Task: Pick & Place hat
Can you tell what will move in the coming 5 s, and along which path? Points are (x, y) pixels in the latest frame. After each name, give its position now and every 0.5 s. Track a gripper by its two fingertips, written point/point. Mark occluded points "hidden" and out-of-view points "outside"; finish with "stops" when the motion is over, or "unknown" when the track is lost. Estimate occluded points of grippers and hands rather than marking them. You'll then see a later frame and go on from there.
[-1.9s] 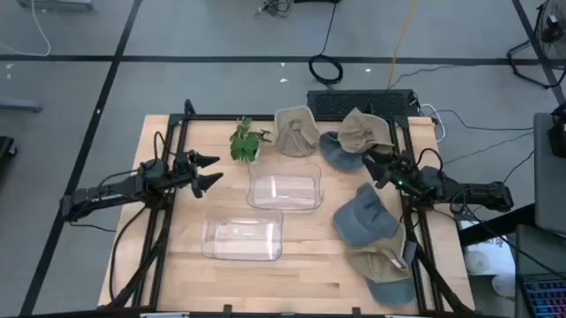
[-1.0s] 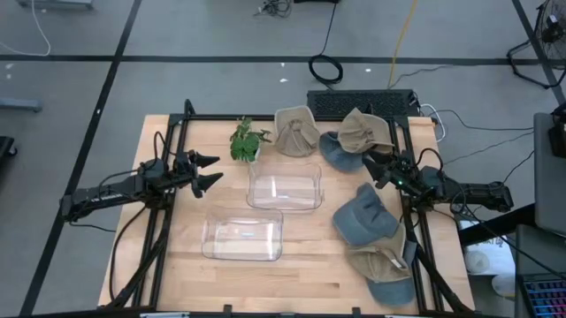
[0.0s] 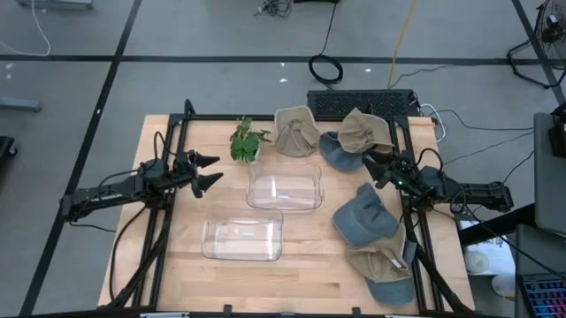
robot's right gripper: (360, 160)/(365, 153) (360, 160)/(365, 153) (360, 160)/(365, 153) (368, 141)/(379, 130) (366, 133)/(377, 117) (365, 131)/(376, 113) (368, 121)/(382, 104) (378, 109)/(392, 92) (381, 120)/(394, 99) (384, 130)/(395, 110) (386, 152)/(392, 132)

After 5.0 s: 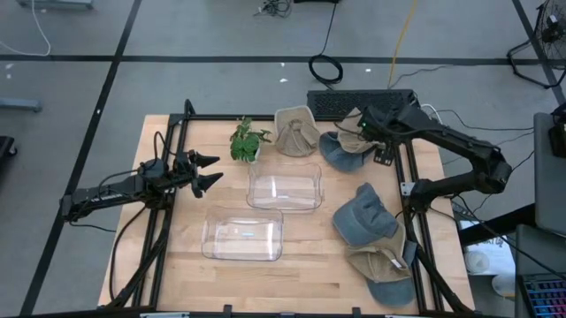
tan baseball cap: (363, 133) (363, 133) (363, 133) (364, 130) (369, 123) (374, 117) (377, 114) (363, 108) (346, 111) (330, 117) (314, 120)
robot's right gripper: (387, 150)/(393, 131) (381, 155)/(387, 137) (379, 152)/(385, 135) (382, 150)/(386, 140) (385, 144)/(385, 143) (394, 138)/(394, 138) (395, 142)/(395, 142) (372, 138)/(372, 138) (346, 141)/(346, 141) (329, 146)/(329, 146) (307, 146)/(307, 146)

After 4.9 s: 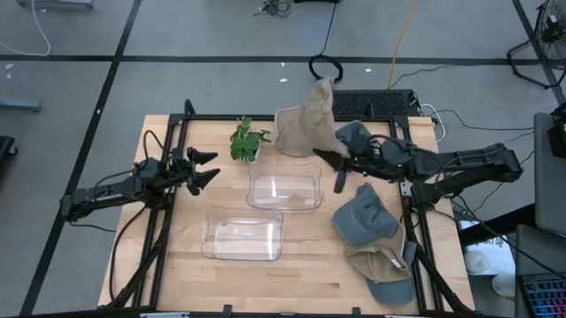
tan baseball cap: (317, 121) (305, 114) (294, 108) (299, 106) (305, 105) (305, 107) (307, 110) (308, 113) (305, 115) (302, 117) (302, 118)
robot's left gripper: (219, 155)/(220, 170) (217, 154)/(213, 167) (217, 145)/(208, 154) (231, 124)/(215, 130) (262, 118)/(247, 126) (283, 119)/(269, 129) (282, 118)/(271, 122) (274, 114)/(271, 115) (270, 117)/(270, 117) (262, 120)/(262, 120) (264, 118)/(263, 118)
robot's right gripper: (313, 147)/(313, 147) (297, 143)/(297, 143) (287, 138)/(287, 138) (292, 135)/(292, 135) (293, 138)/(293, 138) (293, 142)/(293, 142) (297, 142)/(297, 142) (296, 142)/(296, 142) (296, 148)/(297, 144) (327, 163)/(329, 142) (349, 156)/(348, 141)

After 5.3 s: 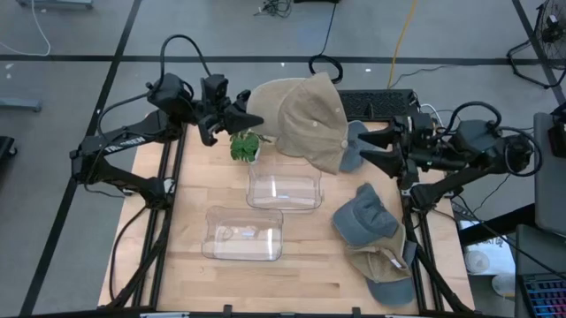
tan baseball cap: (302, 119) (305, 120) (309, 125) (313, 131) (328, 144) (335, 157) (312, 162) (305, 170) (305, 181) (306, 186) (307, 187)
robot's left gripper: (263, 119)/(263, 119) (270, 121)/(270, 121) (274, 125)/(273, 126) (274, 127)/(273, 128) (272, 130)/(268, 136) (261, 130)/(257, 136) (242, 126)/(236, 134) (236, 125)/(228, 133) stops
robot's right gripper: (359, 152)/(358, 137) (352, 150)/(352, 135) (338, 151)/(338, 139) (340, 144)/(340, 143) (349, 141)/(349, 141) (334, 127)/(334, 126) (306, 140)/(306, 140) (296, 149)/(296, 148) (300, 158)/(300, 157) (302, 172)/(303, 171) (301, 175)/(305, 171)

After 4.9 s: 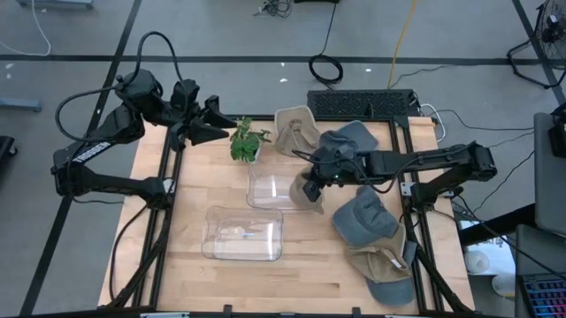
robot's right gripper: (302, 175)/(304, 172) (302, 174)/(309, 164) (306, 173)/(314, 160) (329, 185)/(328, 167) (358, 203)/(350, 186) (371, 224)/(365, 206) (380, 260)/(375, 241) (389, 294)/(384, 274) (377, 291)/(375, 272) (378, 289)/(377, 273) (381, 282)/(382, 268)

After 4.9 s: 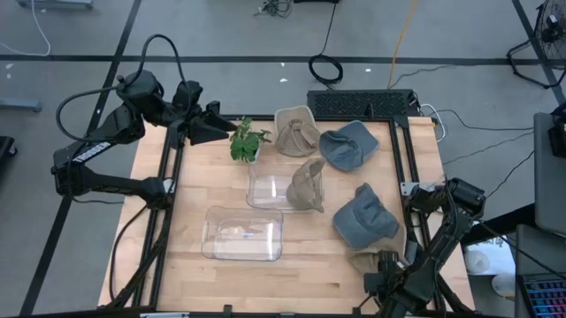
tan baseball cap: (378, 254) (378, 256) (380, 257) (377, 254) (374, 250) (368, 242) (358, 229) (343, 196) (326, 159) (334, 146) (335, 133)
robot's left gripper: (236, 129)/(228, 135) (237, 129)/(228, 135) (237, 133)/(228, 139) (237, 133)/(228, 138) (237, 132)/(229, 139) (237, 128)/(228, 137) (239, 115)/(233, 126) (240, 108)/(236, 119) stops
robot's right gripper: (381, 284)/(381, 269) (380, 280)/(380, 279) (385, 268)/(385, 268) (389, 261)/(389, 261) (387, 266)/(387, 266) (376, 250)/(375, 250) (362, 229)/(362, 228) (348, 202)/(348, 201) (331, 151)/(331, 151) (330, 123)/(330, 122) (322, 113)/(322, 112)

